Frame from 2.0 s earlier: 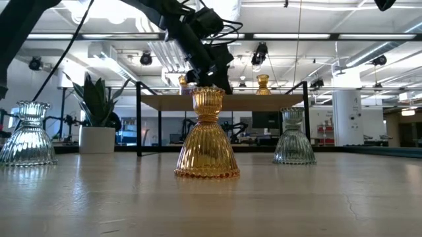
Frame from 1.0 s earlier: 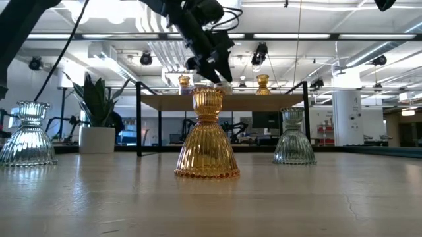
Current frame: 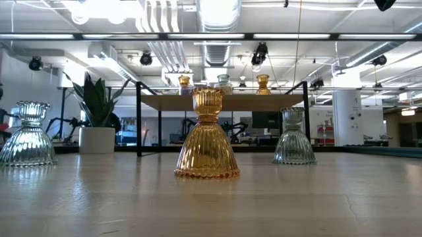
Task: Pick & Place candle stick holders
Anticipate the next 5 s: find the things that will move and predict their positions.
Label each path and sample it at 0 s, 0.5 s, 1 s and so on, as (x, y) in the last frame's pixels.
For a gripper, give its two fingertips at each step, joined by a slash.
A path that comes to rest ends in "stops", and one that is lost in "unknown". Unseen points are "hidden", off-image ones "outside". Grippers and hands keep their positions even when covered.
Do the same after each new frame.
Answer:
robot's left gripper: outside (146, 39)/(155, 40) (141, 30)/(148, 18) (129, 9)/outside (125, 6)/(130, 1) (124, 6)/(130, 3) stops

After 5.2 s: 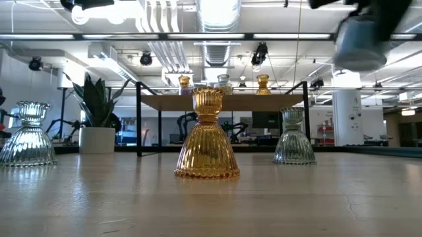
blue candle in glass jar: (361, 43) (309, 58) (265, 75) (260, 86) stops
robot's right gripper: (387, 43)/(371, 65) (282, 50)/(284, 62) (263, 80)/(269, 85) (255, 94)/(262, 96) (256, 93)/(264, 95) (257, 93)/(266, 95) (257, 94)/(267, 95) (254, 93)/(265, 95) (255, 91)/(266, 93) (254, 67)/(266, 73) (273, 9)/(280, 25)

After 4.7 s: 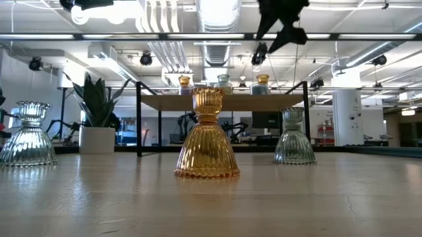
pale green glass candlestick holder: (294, 136) (294, 136) (294, 136) (294, 136) (294, 136) (294, 136) (294, 136) (293, 134) (289, 123) (285, 113) (279, 89)
robot's right gripper: (256, 42)/(267, 54) (288, 7)/(295, 23) (293, 57)/(304, 65) (295, 92)/(304, 96) (290, 97)/(300, 102) (310, 71)/(318, 79) (313, 129)/(324, 132) (299, 129)/(314, 132) (286, 128)/(302, 130) (280, 129)/(292, 130) (267, 75)/(275, 79)

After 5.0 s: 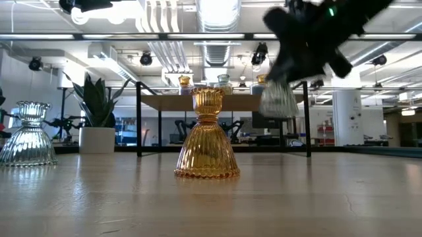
pale green glass candlestick holder: (278, 92) (286, 59) (279, 67) (282, 77) (280, 78) (280, 79) (280, 79) (280, 79) (280, 79) hidden hidden
robot's right gripper: (268, 82)/(276, 86) (277, 52)/(284, 54) (269, 61)/(275, 63) (273, 75)/(279, 76) (271, 80)/(277, 81) (267, 79)/(279, 82) (262, 61)/(276, 65) outside/(259, 6) outside (257, 28)/(254, 57) (215, 115)/(223, 127)

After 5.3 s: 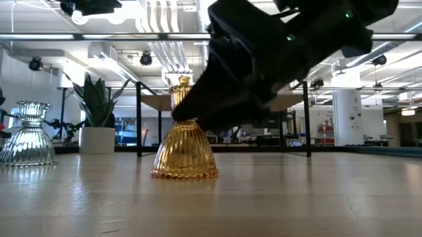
amber glass candlestick holder: (185, 133) (190, 127) (214, 57) (218, 65) (222, 72) (224, 74) (227, 78) (228, 80) (227, 78) (223, 76) (220, 74)
robot's right gripper: (176, 116)/(190, 128) (171, 114)/(178, 120) (203, 47)/(209, 54) (217, 43)/(224, 49) (215, 66)/(221, 69) (217, 66)/(224, 69) (220, 70)/(226, 73) (220, 74)/(226, 77) (219, 74)/(226, 77) (224, 62)/(232, 65) (212, 69)/(221, 71)

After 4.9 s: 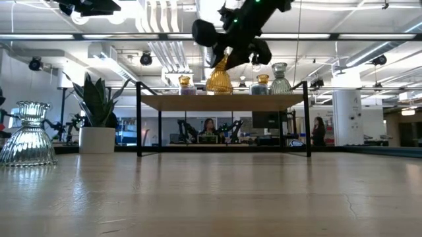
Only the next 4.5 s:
robot's left gripper: (122, 16)/(129, 16) (121, 17)/(129, 17) (121, 17)/(129, 17) (121, 17)/(129, 17) (121, 17)/(129, 17) (121, 17)/(129, 17) (121, 17)/(129, 17) (121, 17)/(129, 17) (121, 17)/(129, 17) (127, 26)/(128, 22)
robot's right gripper: (213, 67)/(221, 69) (214, 72)/(222, 74) (216, 74)/(224, 76) (219, 77)/(227, 78) (220, 78)/(228, 79) (215, 79)/(229, 82) (213, 75)/(232, 78) (211, 72)/(234, 77) (217, 36)/(238, 48) outside/(290, 15)

